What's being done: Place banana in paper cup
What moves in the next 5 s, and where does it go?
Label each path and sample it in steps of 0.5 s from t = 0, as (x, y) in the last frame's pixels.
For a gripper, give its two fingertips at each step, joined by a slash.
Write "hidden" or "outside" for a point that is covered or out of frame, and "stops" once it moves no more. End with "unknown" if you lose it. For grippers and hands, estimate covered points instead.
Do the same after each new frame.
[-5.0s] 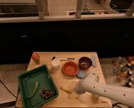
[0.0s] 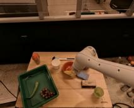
yellow banana: (70, 73) (70, 72) (69, 71) (69, 70) (68, 69) (68, 68) (67, 67) (67, 65) (67, 64) (66, 63) (66, 62)
robot's right gripper: (73, 74)/(73, 73) (72, 71)/(72, 70) (72, 69)/(72, 68) (72, 66)/(72, 65) (72, 64)/(72, 63) (72, 62)/(72, 62) (71, 62)/(72, 61) (71, 62)/(71, 61) (70, 61)/(70, 60) (69, 61)/(69, 60) (68, 60)/(68, 60)

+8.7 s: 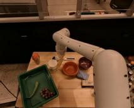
yellow banana: (60, 63) (59, 63) (58, 64) (58, 64) (57, 64) (57, 64) (56, 61) (54, 59) (52, 58) stops
robot's right gripper: (61, 59)/(60, 59) (60, 59)/(59, 59) (59, 59)/(59, 59) (59, 59)/(58, 59) (58, 59)/(58, 59) (58, 59)/(57, 58) (57, 57)/(56, 57) (56, 55)/(55, 55) (54, 54)/(53, 53) (53, 54)/(52, 53) (54, 54)/(52, 54)

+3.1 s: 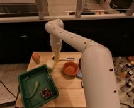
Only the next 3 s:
yellow banana: (56, 60) (54, 59) (52, 59) (52, 59) (52, 60) (52, 62) (51, 64)
robot's right gripper: (57, 57)/(56, 56) (56, 55)/(55, 55) (53, 53)/(52, 53) (53, 54)/(52, 53) (55, 55)/(51, 54) (58, 56)/(46, 52) (59, 56)/(45, 52)

